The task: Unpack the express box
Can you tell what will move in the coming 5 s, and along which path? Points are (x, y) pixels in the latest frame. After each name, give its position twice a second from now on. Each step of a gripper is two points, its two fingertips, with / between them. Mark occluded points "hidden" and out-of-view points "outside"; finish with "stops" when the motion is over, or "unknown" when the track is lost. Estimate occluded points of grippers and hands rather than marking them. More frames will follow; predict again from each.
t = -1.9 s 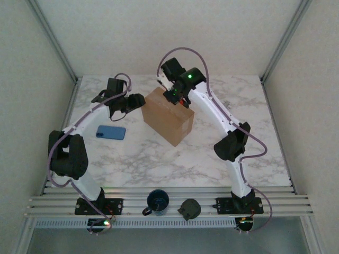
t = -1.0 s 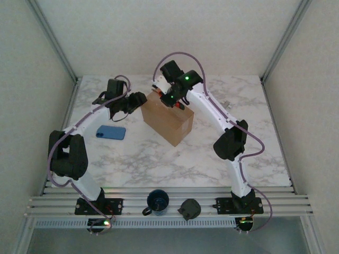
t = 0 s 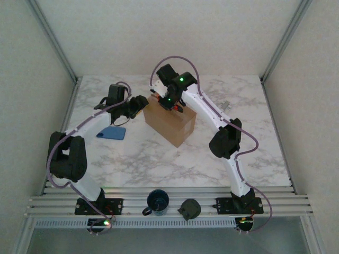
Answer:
red and black utility knife: (167, 103) (168, 103) (167, 103) (168, 103) (168, 104) (169, 104) (171, 105) (174, 106) (176, 108) (181, 111) (185, 114)
robot's right gripper: (166, 105)/(168, 103) (166, 106)/(168, 104) (166, 106)/(168, 104) (166, 106)/(168, 103) (167, 107)/(169, 104) (169, 108)/(171, 105) (170, 108)/(172, 105) (173, 109)/(175, 107) (177, 111)/(179, 109) (181, 115)/(183, 112) (185, 118)/(187, 115)

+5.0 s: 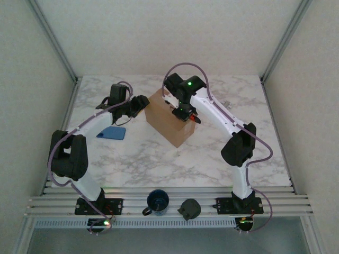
brown cardboard box: (171, 117) (170, 117) (170, 117) (169, 118) (168, 119) (167, 119) (167, 119) (166, 120) (166, 121) stops
red and black utility knife: (185, 114) (189, 118) (193, 121) (195, 127) (197, 133) (200, 137) (202, 141) (203, 143) (201, 141) (198, 139) (196, 135)
robot's left gripper: (142, 109)/(148, 103) (142, 109)/(148, 103) (142, 109)/(148, 103) (142, 109)/(148, 103) (143, 108)/(148, 103) (143, 108)/(148, 103) (142, 107)/(146, 101) (142, 103)/(148, 96) (131, 86)/(138, 81) (137, 98)/(145, 95) (136, 107)/(144, 104)
robot's right gripper: (185, 118)/(187, 115) (188, 121)/(191, 119) (192, 126)/(195, 123) (194, 131)/(196, 128) (194, 135)/(197, 133) (193, 140)/(196, 138) (198, 150)/(201, 148) (203, 138)/(207, 137) (199, 136)/(203, 137) (192, 137)/(196, 138) (196, 129)/(199, 129)

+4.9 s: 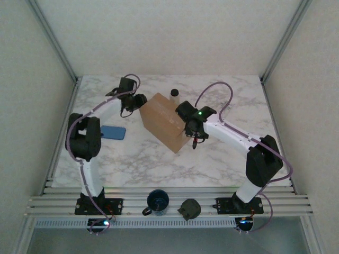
red and black utility knife: (195, 137) (197, 125) (200, 118) (209, 123) (208, 126) (208, 127) (206, 128) (201, 130) (198, 130) stops
robot's left gripper: (138, 106)/(145, 103) (129, 114)/(137, 110) (118, 109)/(128, 104) (128, 100)/(140, 95) (133, 109)/(148, 106) (139, 112)/(154, 109) stops
robot's right gripper: (195, 133)/(199, 133) (195, 120)/(198, 120) (196, 114)/(199, 114) (210, 120)/(213, 121) (202, 124)/(204, 125) (202, 125)/(204, 126) (201, 127)/(203, 127) (194, 129)/(196, 130) (192, 127)/(193, 128) stops

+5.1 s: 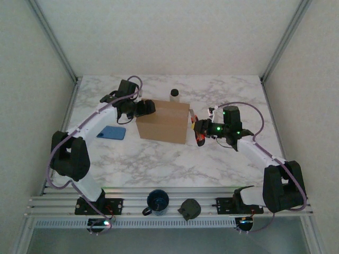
red and black utility knife: (197, 129) (197, 129) (196, 130) (196, 131) (195, 133) (195, 134) (194, 137) (194, 140) (195, 143) (197, 147) (198, 152)
robot's left gripper: (140, 114)/(153, 110) (140, 114)/(153, 110) (140, 114)/(153, 110) (140, 114)/(152, 110) (140, 114)/(152, 110) (140, 114)/(152, 110) (140, 115)/(152, 111) (140, 115)/(152, 111) (140, 115)/(152, 110) (140, 113)/(152, 109) (139, 80)/(154, 75)
robot's right gripper: (191, 127)/(193, 128) (191, 128)/(192, 129) (190, 129)/(192, 130) (190, 131)/(191, 132) (190, 131)/(191, 132) (189, 133)/(190, 135) (188, 137)/(190, 138) (187, 137)/(189, 139) (187, 142)/(188, 144) (198, 138)/(200, 139) (203, 145)/(206, 146)

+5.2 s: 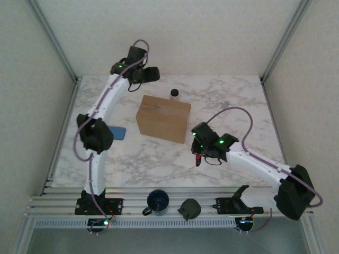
brown cardboard box: (163, 119) (162, 122) (157, 131) (154, 133) (157, 131) (160, 129) (160, 129) (158, 130) (157, 126) stops
red and black utility knife: (199, 154) (186, 149) (185, 133) (175, 120) (186, 123) (196, 133) (189, 155) (189, 143) (191, 122) (198, 120) (213, 124)
robot's left gripper: (143, 78)/(157, 76) (140, 101)/(152, 101) (132, 113)/(145, 113) (120, 125)/(134, 123) (119, 128)/(133, 126) (120, 86)/(135, 82) (135, 96)/(148, 96) (125, 106)/(138, 105) (116, 116)/(129, 114) (113, 110)/(127, 107) (123, 104)/(137, 99)
robot's right gripper: (196, 148)/(199, 149) (184, 144)/(188, 145) (185, 128)/(188, 129) (172, 118)/(175, 118) (173, 107)/(176, 106) (199, 129)/(202, 130) (188, 149)/(191, 150) (192, 139)/(195, 139) (190, 114)/(193, 115) (195, 115)/(198, 115) (211, 122)/(214, 123)

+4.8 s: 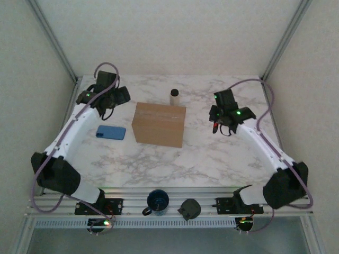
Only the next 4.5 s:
red and black utility knife: (216, 121) (209, 129) (207, 130) (204, 131) (200, 132) (197, 132) (197, 132) (197, 132) (195, 131) (194, 133)
robot's left gripper: (109, 100)/(125, 95) (133, 113)/(146, 108) (134, 117)/(147, 114) stops
robot's right gripper: (214, 115)/(217, 115) (203, 127)/(206, 128) (201, 128)/(203, 129) (198, 130)/(200, 130) (193, 132)/(195, 133) (191, 131)/(193, 132) (191, 132)/(192, 133) (191, 131)/(192, 131) (188, 130)/(190, 131) (187, 132)/(189, 133)

